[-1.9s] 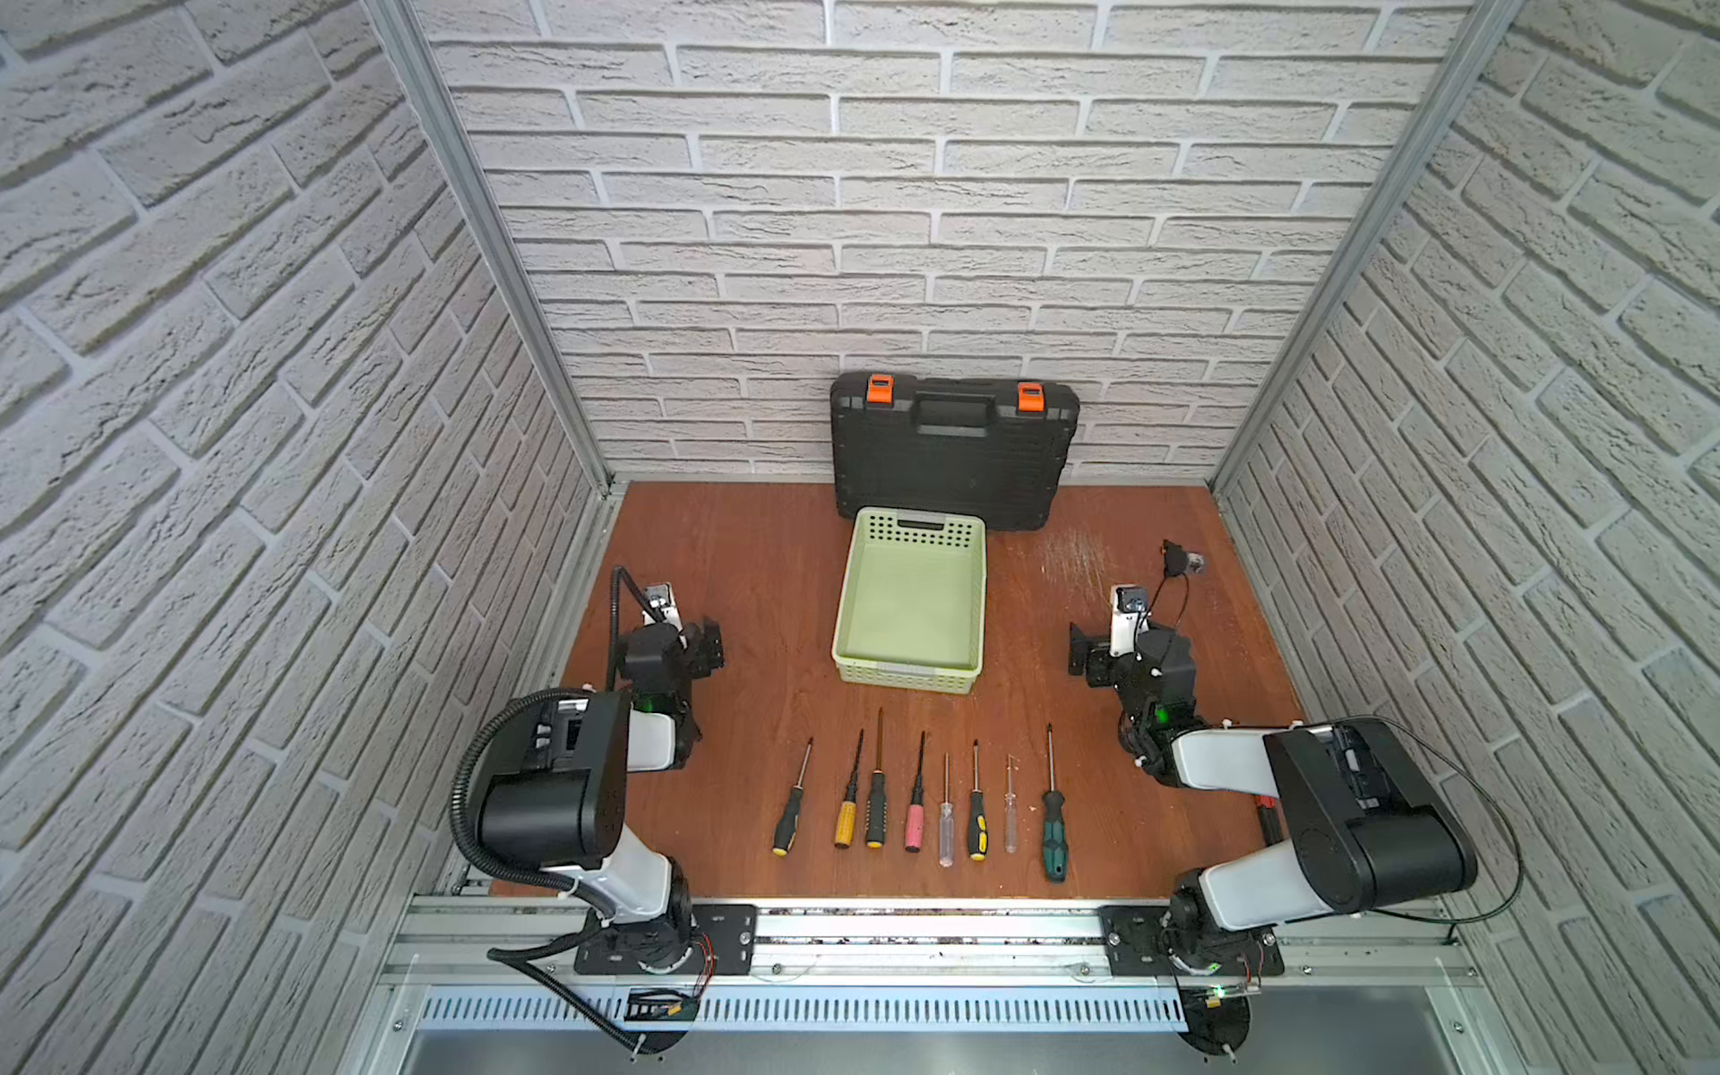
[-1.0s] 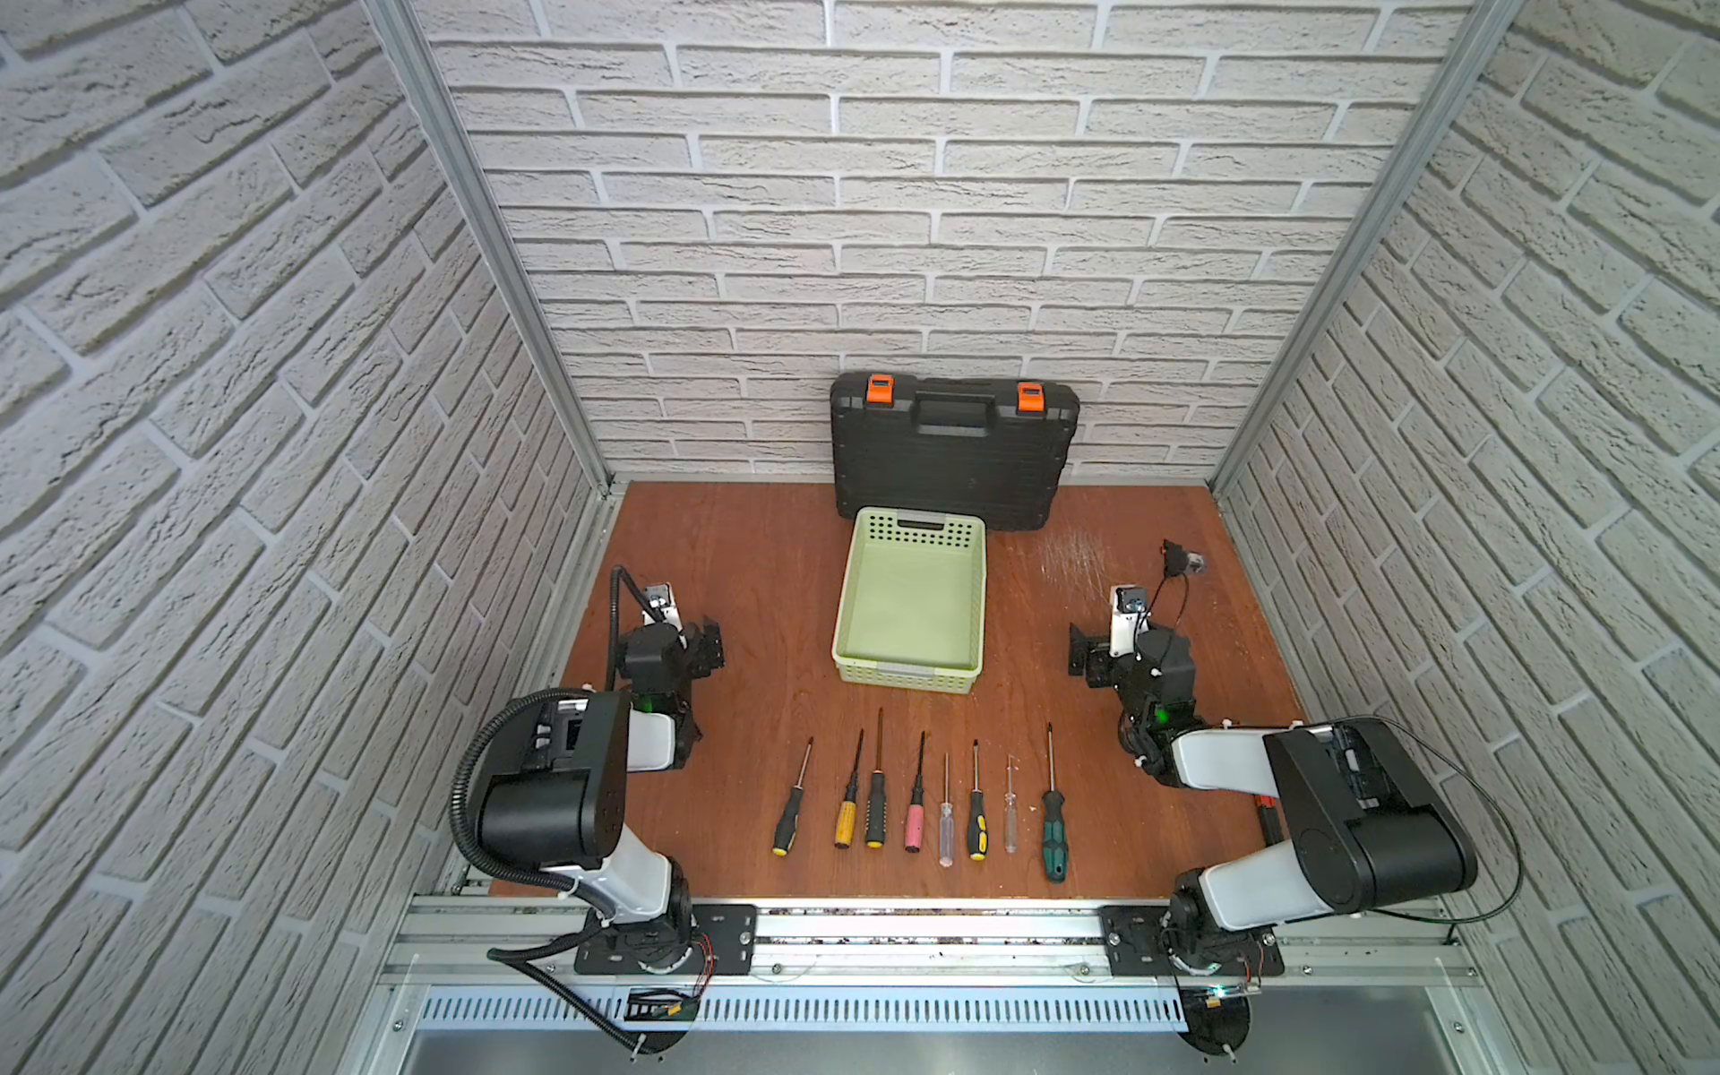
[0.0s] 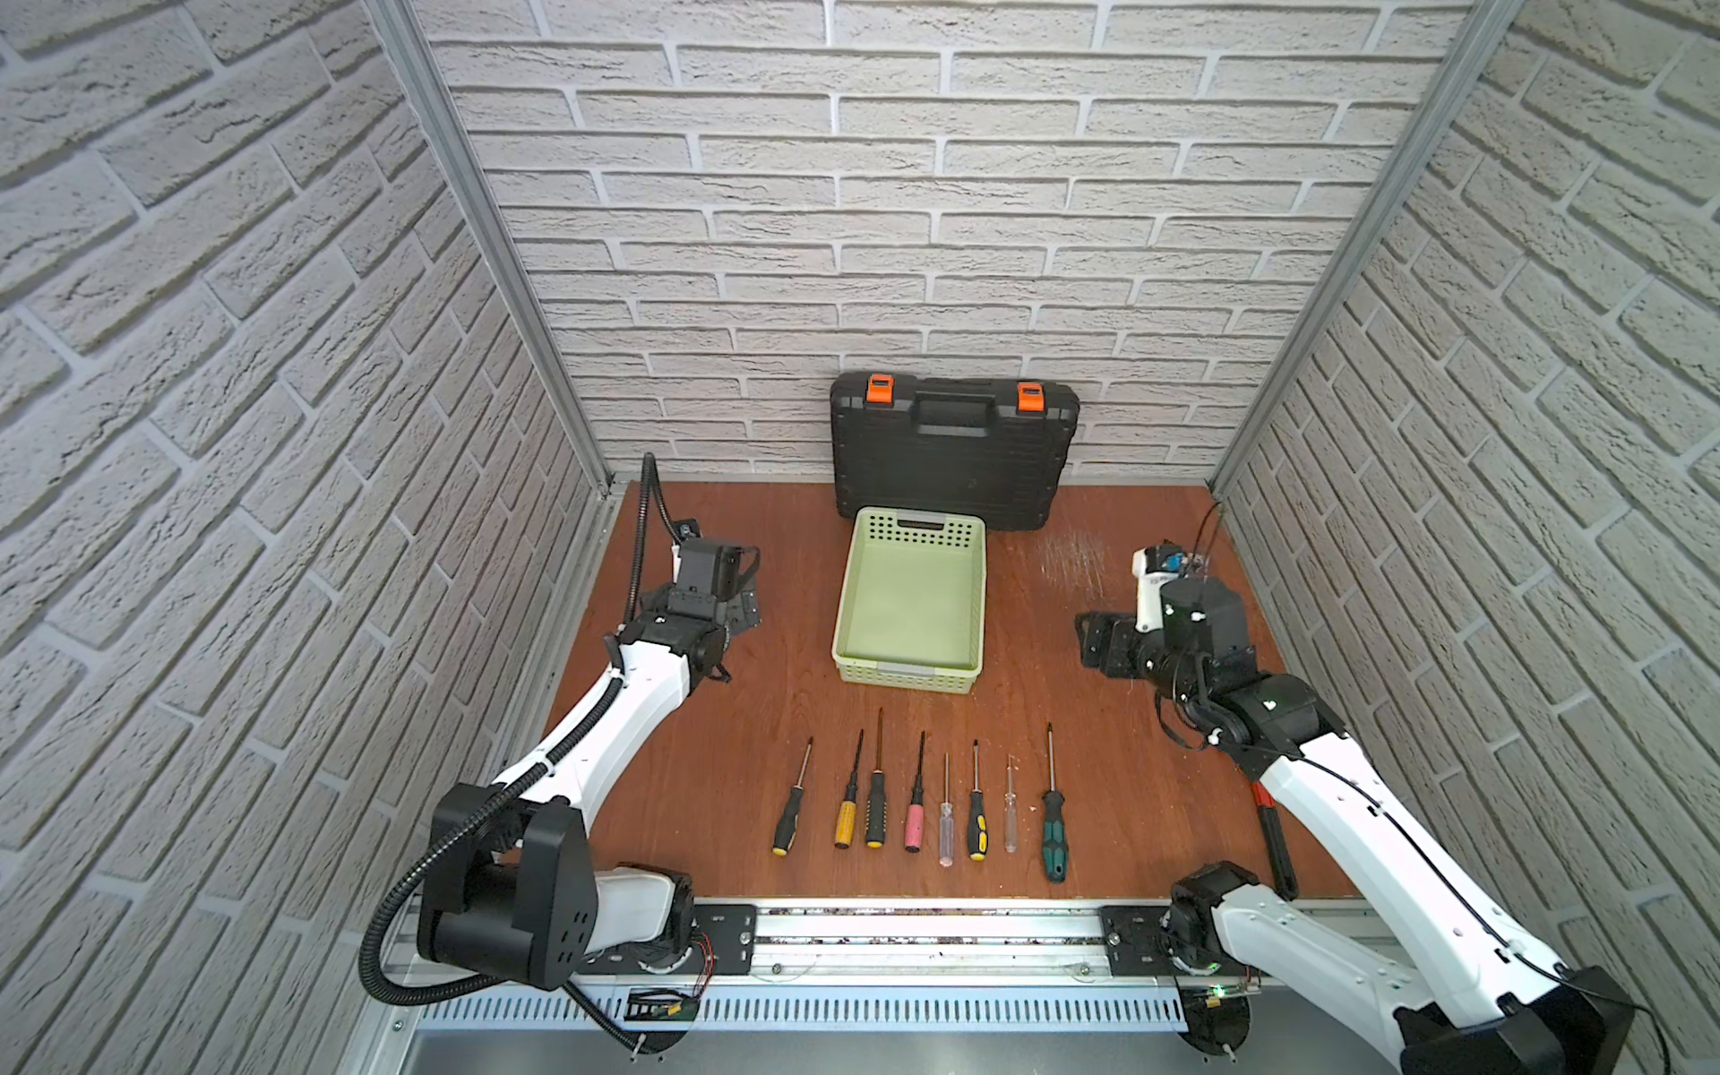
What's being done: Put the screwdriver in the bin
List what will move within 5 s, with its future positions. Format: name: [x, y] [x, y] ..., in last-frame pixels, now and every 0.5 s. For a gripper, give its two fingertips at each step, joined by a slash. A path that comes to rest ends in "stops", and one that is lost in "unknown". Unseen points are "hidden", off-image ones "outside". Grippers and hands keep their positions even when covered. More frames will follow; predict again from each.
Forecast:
green-handled screwdriver: [1053, 804] [1053, 804] [1053, 804] [1053, 804] [1055, 805] [1057, 790] [1019, 685] [964, 611] [938, 594] stops
robot's left gripper: [663, 610]/[728, 590] [704, 650]/[771, 636] [696, 653]/[765, 637] [693, 652]/[763, 639] [685, 649]/[756, 636] [675, 648]/[747, 632] [672, 644]/[743, 625] [657, 654]/[729, 629] [675, 682]/[742, 652] stops
robot's right gripper: [1078, 619]/[1133, 623] [1073, 764]/[1111, 765] [1049, 808]/[1086, 810] [1040, 819]/[1075, 821] [1040, 822]/[1056, 823] [1053, 818]/[1072, 819] [1009, 689]/[1027, 690] [944, 615]/[959, 617] [927, 610]/[942, 611] stops

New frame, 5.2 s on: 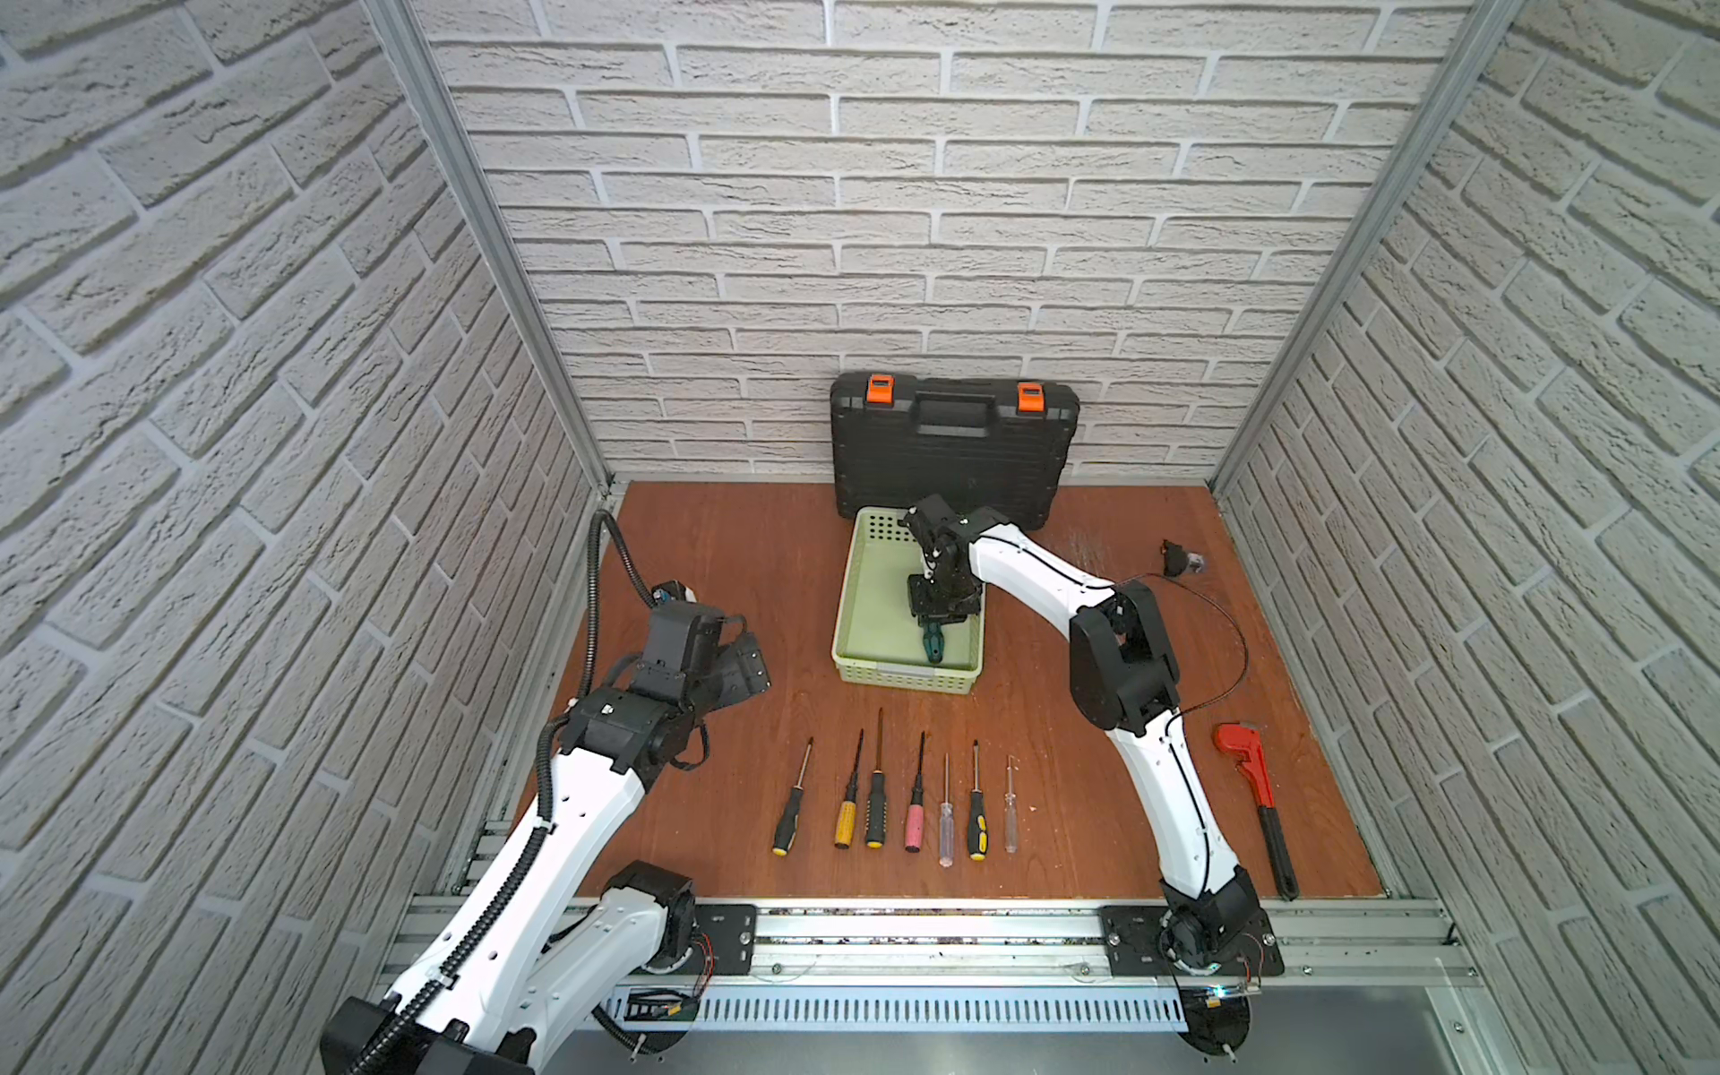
short black screwdriver with yellow cap: [795, 798] [795, 798] [795, 798] [795, 798] [795, 798] [793, 798] [822, 702] [863, 586] [898, 576] [903, 603] [904, 612]
robot's left gripper: [684, 681]/[749, 650] [684, 661]/[753, 637] [722, 700]/[781, 687] [763, 794]/[808, 786] [765, 836]/[806, 829] [779, 834]/[796, 831] [801, 781]/[819, 778] [863, 610]/[880, 608] [892, 607]/[908, 606] [894, 632]/[909, 630] [892, 636]/[908, 634]
robot's right gripper: [922, 621]/[937, 621] [915, 615]/[945, 613] [893, 561]/[921, 555] [923, 617]/[949, 611] [910, 608]/[935, 604] [910, 609]/[935, 606] [922, 612]/[947, 609] [972, 637]/[998, 634] [994, 661]/[1022, 658] stops

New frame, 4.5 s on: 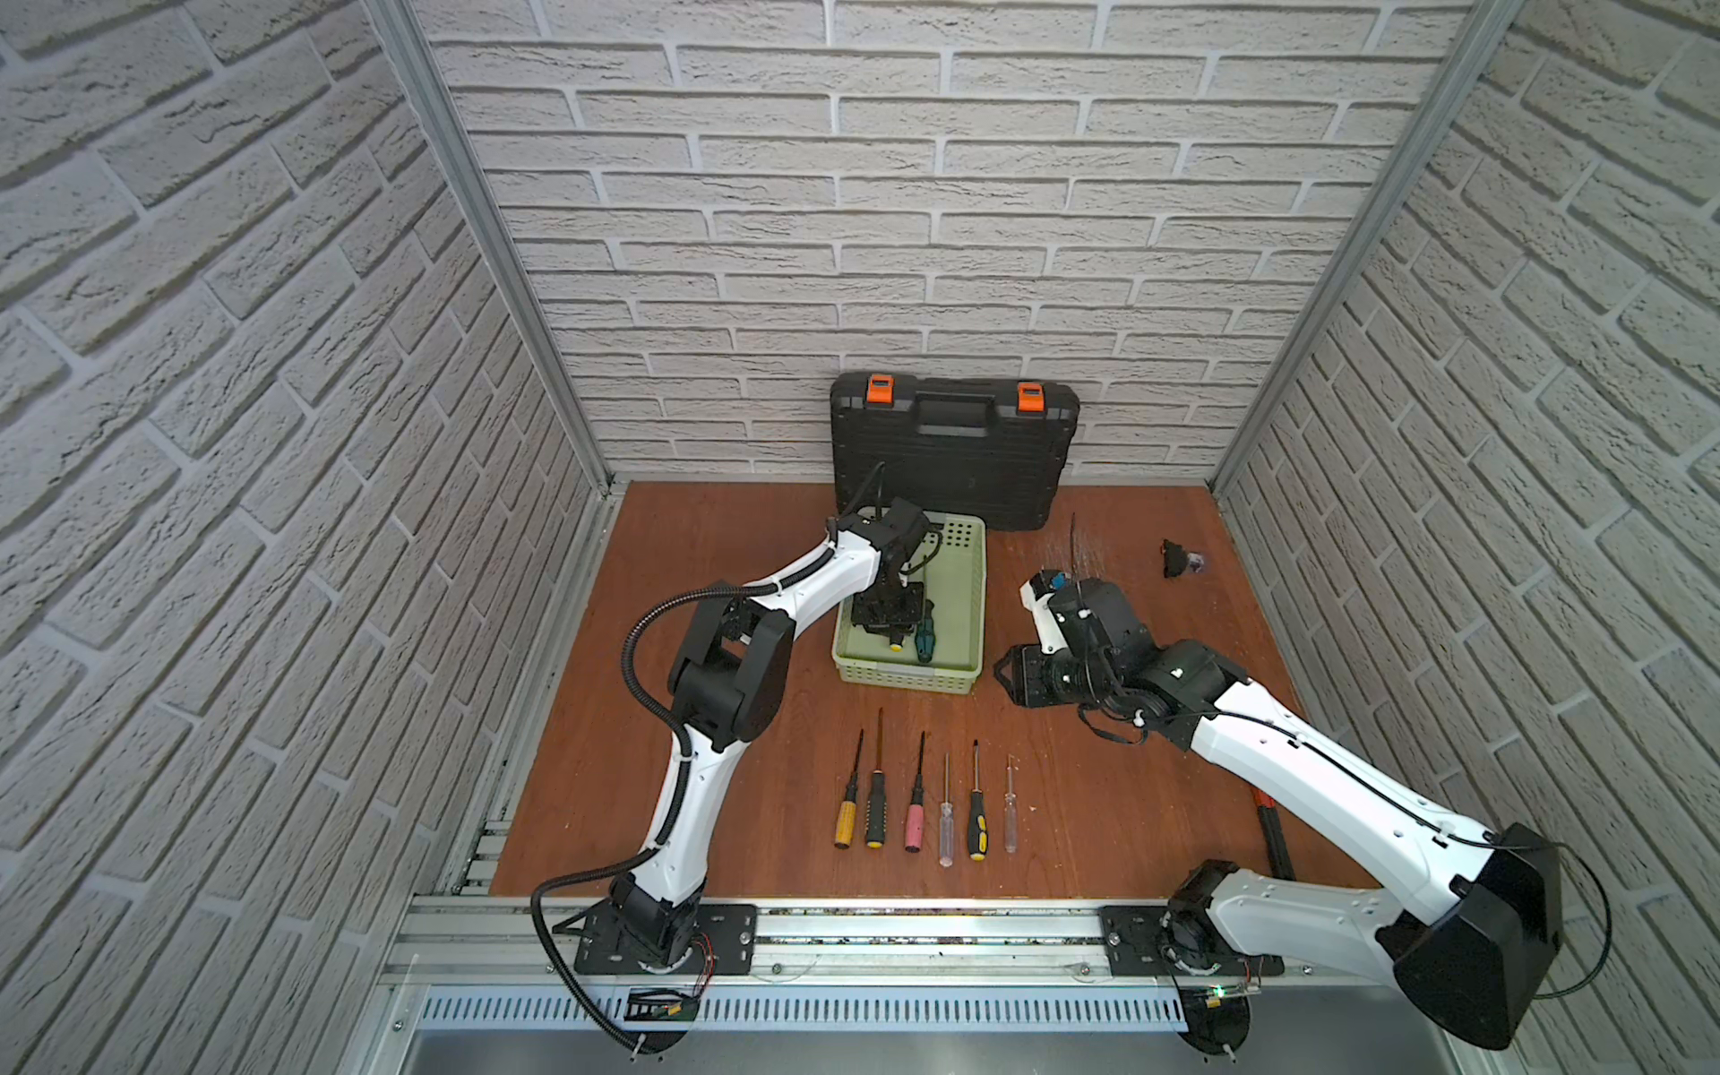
small clear-handled screwdriver: [1010, 806] [1010, 806] [1010, 806] [1010, 806] [1010, 806] [1010, 806] [1010, 806] [1010, 798] [1008, 758] hidden hidden
robot's left gripper: [894, 633]/[909, 631] [892, 636]/[908, 634] [885, 629]/[910, 627] [860, 590]/[888, 587] [805, 633]/[837, 629] [797, 646]/[828, 642] [791, 647]/[822, 642] [785, 647]/[817, 642] [774, 659]/[806, 652] [753, 687]/[785, 677] [746, 694]/[778, 682]
robot's right gripper: [996, 670]/[1024, 668] [993, 673]/[1021, 671] [989, 679]/[1016, 677] [988, 712]/[1016, 709] [1008, 795]/[1038, 790] [996, 810]/[1021, 807] [999, 816]/[1019, 815] [1007, 817]/[1014, 816] [999, 763]/[1007, 763] [927, 620]/[933, 621] [890, 627]/[896, 628]

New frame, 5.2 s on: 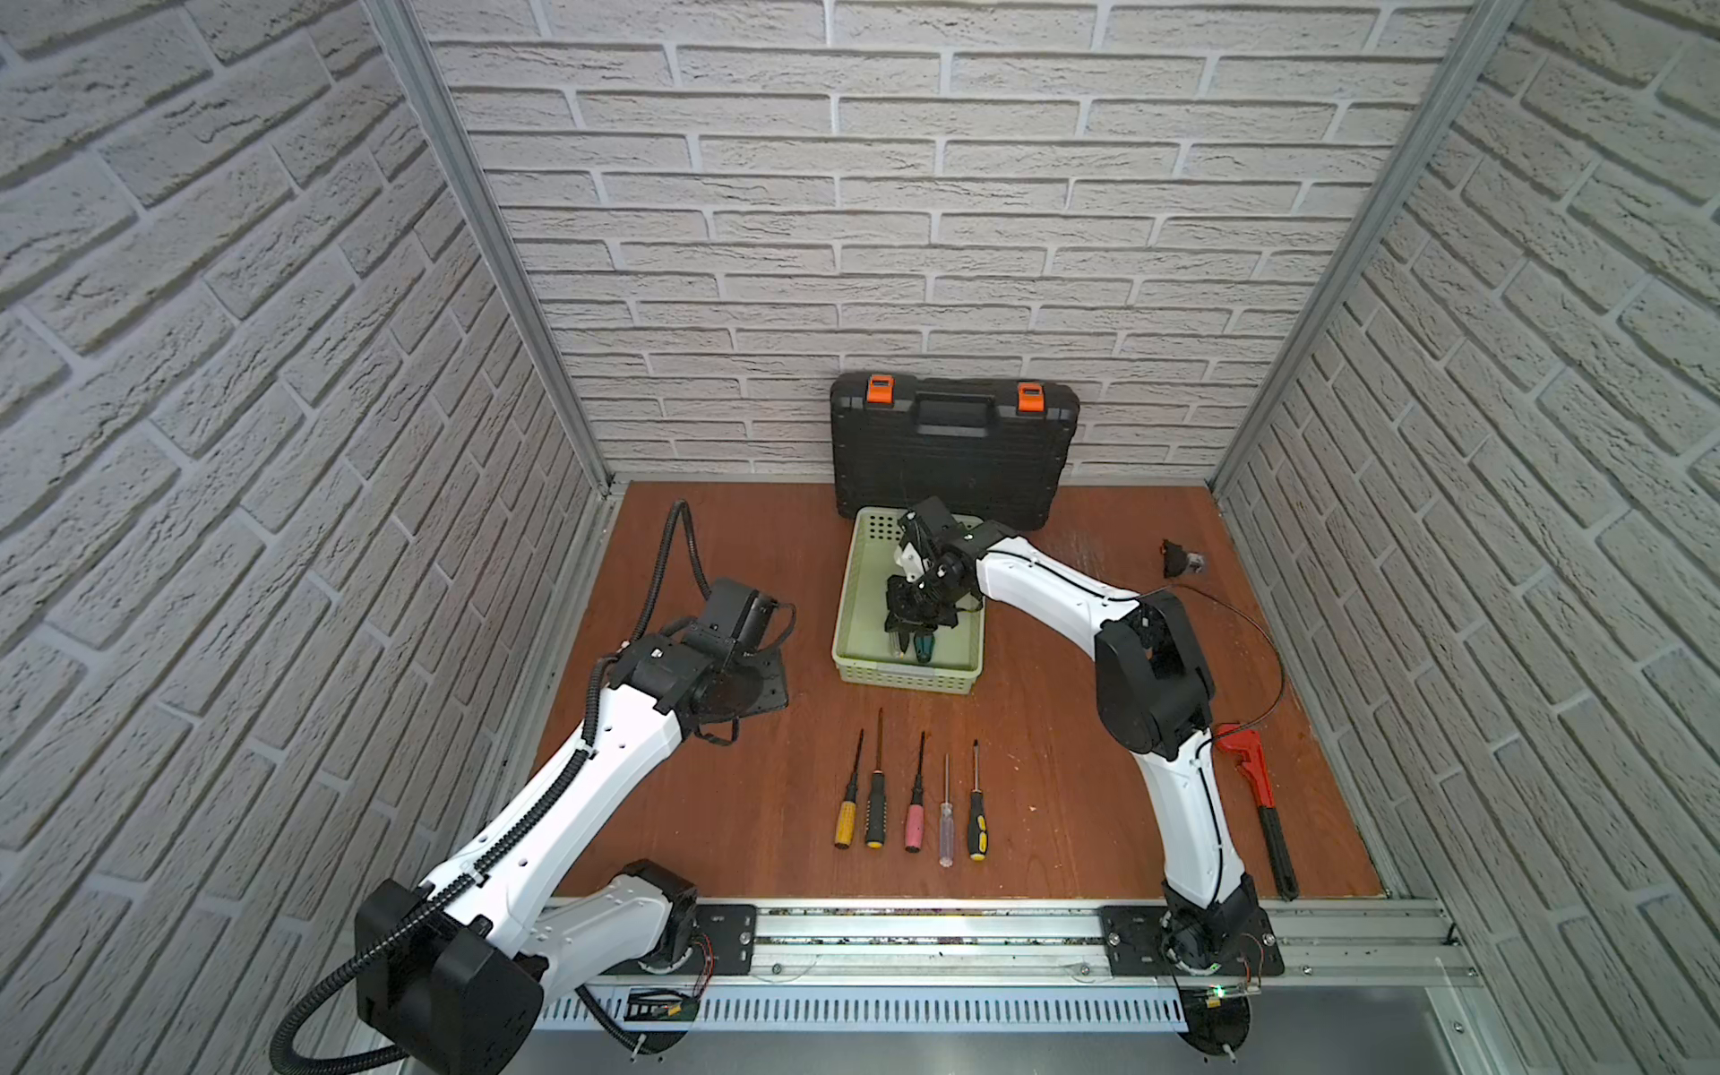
yellow-handled screwdriver: [852, 793] [852, 793] [852, 793] [852, 793] [852, 793] [852, 793] [850, 793] [841, 793] [840, 766] [859, 700] [877, 634]
robot's left gripper: [744, 694]/[777, 682] [747, 694]/[779, 682] [746, 696]/[778, 684] [740, 691]/[774, 678] [783, 709]/[812, 701] [823, 807]/[854, 809] [830, 814]/[858, 815] [838, 816]/[851, 817] [819, 797]/[833, 797] [851, 644]/[865, 643] [877, 614]/[889, 614]
robot's right gripper: [889, 626]/[895, 627] [931, 610]/[937, 611] [941, 621]/[947, 622] [934, 627]/[951, 628] [922, 602]/[940, 602] [951, 655]/[970, 652] [954, 676]/[971, 673] [952, 672]/[968, 669] [947, 659]/[963, 656] [951, 648]/[967, 645] [963, 659]/[981, 656]

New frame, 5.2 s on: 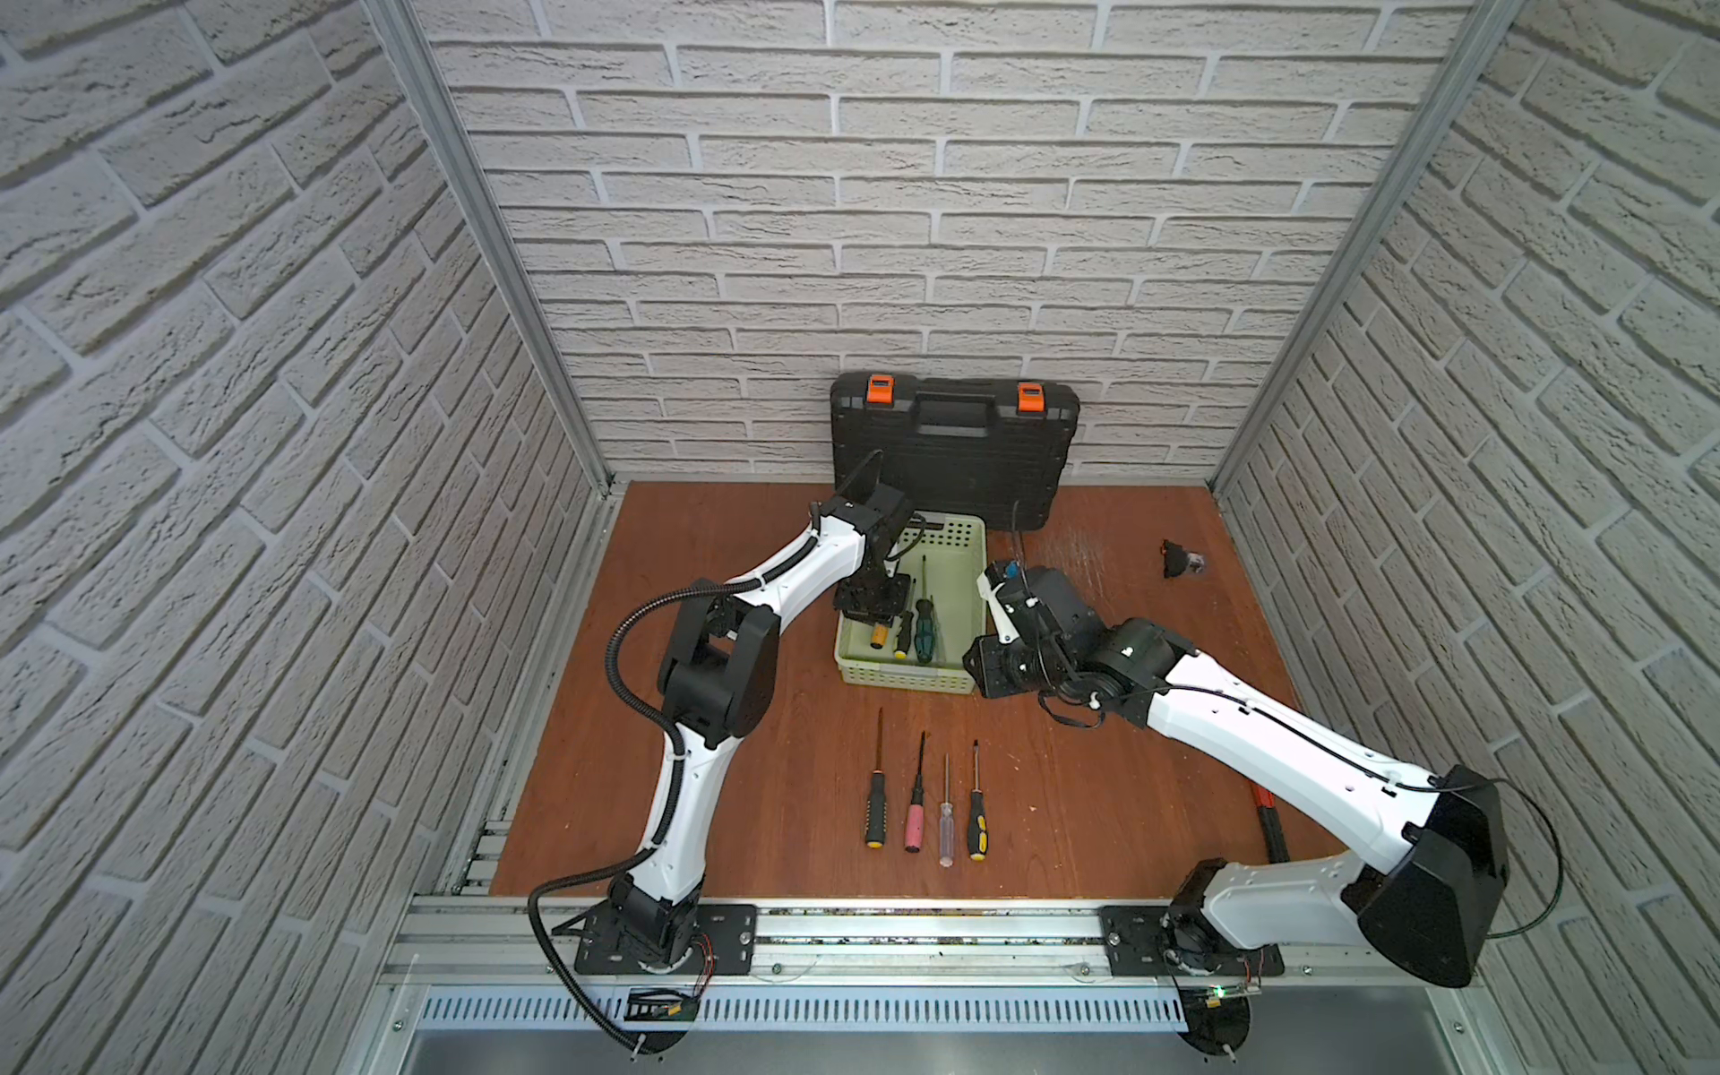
black and yellow striped screwdriver: [976, 804] [976, 804] [976, 804] [976, 804] [976, 804] [976, 804] [976, 804] [977, 787] [966, 698] [939, 608] [943, 615]
robot's left gripper: [879, 622]/[890, 622] [882, 628]/[894, 628] [875, 630]/[900, 630] [869, 588]/[897, 586] [789, 657]/[824, 655] [767, 667]/[802, 663] [763, 667]/[797, 663] [757, 668]/[792, 664] [752, 670]/[787, 664] [738, 683]/[773, 676] [732, 689]/[768, 681]
robot's right gripper: [965, 662]/[983, 659] [964, 665]/[983, 661] [965, 664]/[984, 660] [975, 677]/[994, 673] [979, 779]/[1008, 774] [965, 825]/[998, 823] [961, 829]/[990, 827] [972, 826]/[987, 825] [958, 692]/[973, 692] [930, 633]/[943, 631] [929, 631]/[942, 630]

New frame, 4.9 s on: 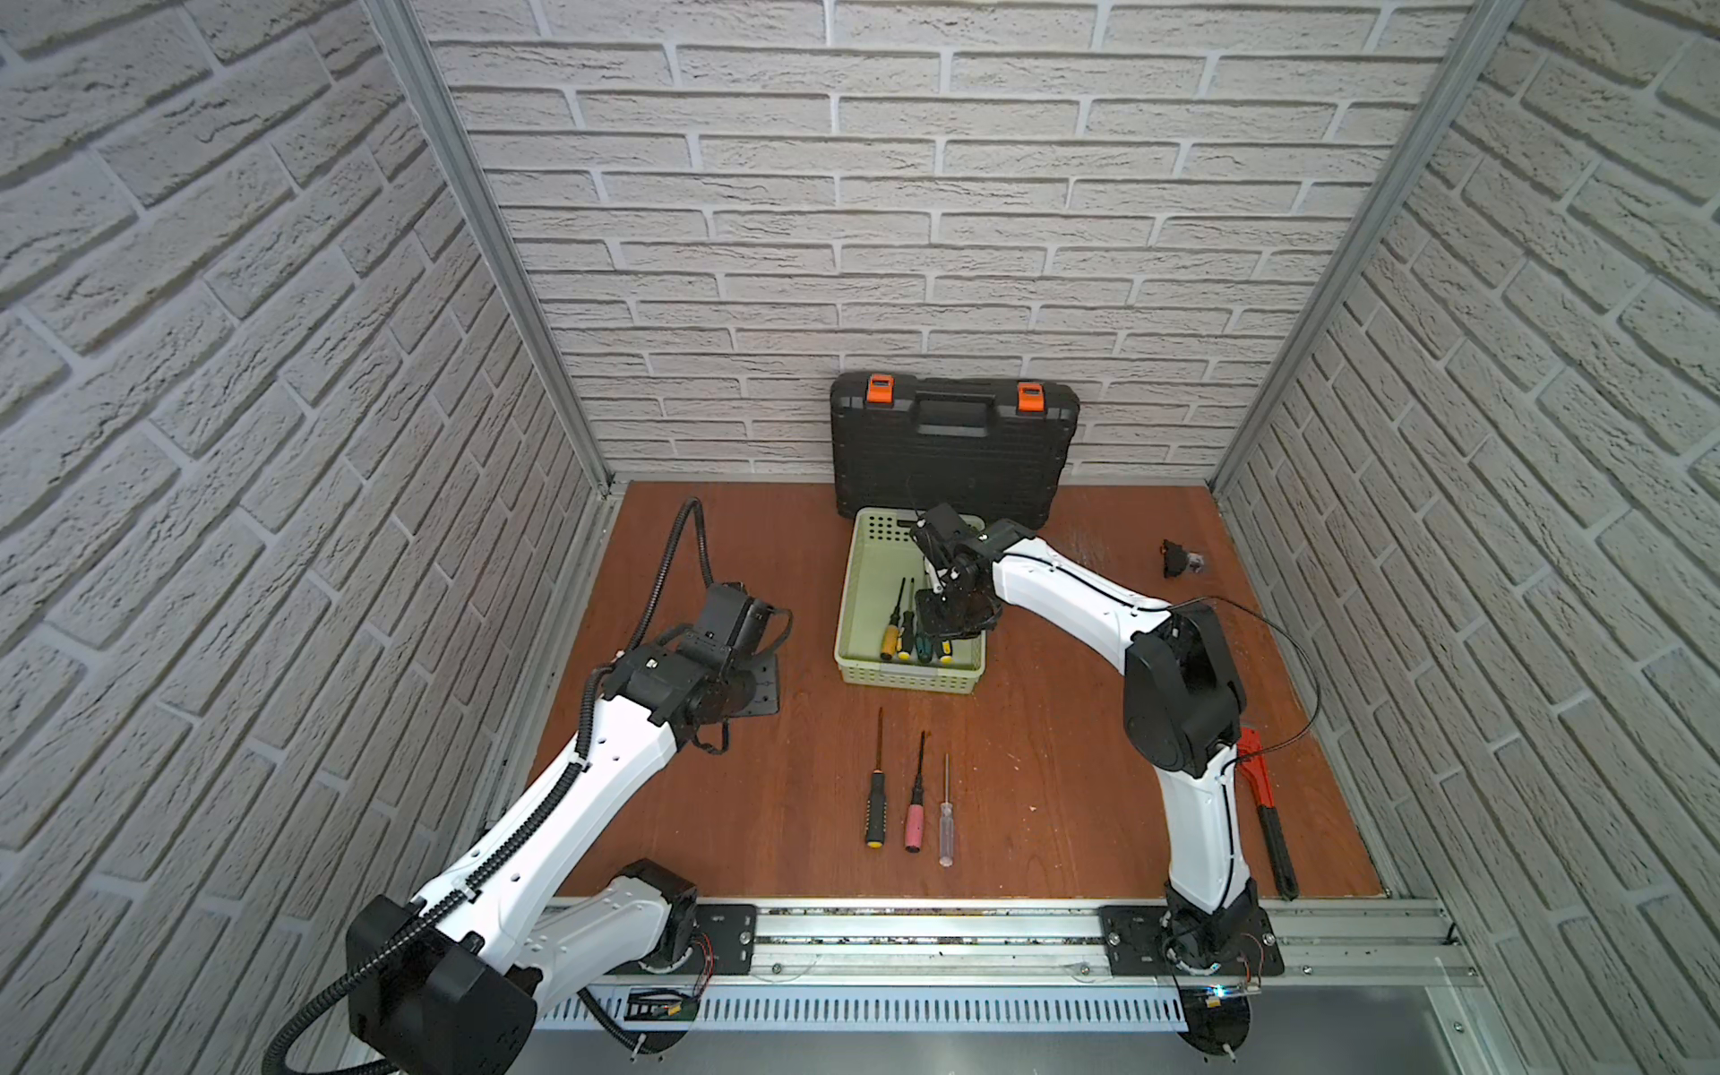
long black screwdriver with yellow cap: [876, 782] [876, 782] [876, 782] [876, 782] [876, 782] [875, 780] [873, 773] [871, 767] [877, 663] [878, 592] [873, 606]
robot's left gripper: [732, 688]/[768, 681] [726, 694]/[763, 687] [725, 691]/[763, 684] [738, 696]/[775, 689] [833, 757]/[862, 757] [862, 795]/[890, 796] [864, 806]/[889, 806] [854, 803]/[872, 804] [872, 711]/[888, 709] [874, 612]/[889, 612] [865, 628]/[879, 628]
robot's right gripper: [933, 635]/[946, 634] [936, 643]/[948, 641] [936, 642]/[951, 640] [931, 635]/[950, 632] [926, 601]/[946, 598] [942, 644]/[962, 640] [939, 645]/[958, 642] [940, 640]/[959, 637] [939, 627]/[959, 623] [954, 666]/[973, 664] [943, 688]/[962, 685]

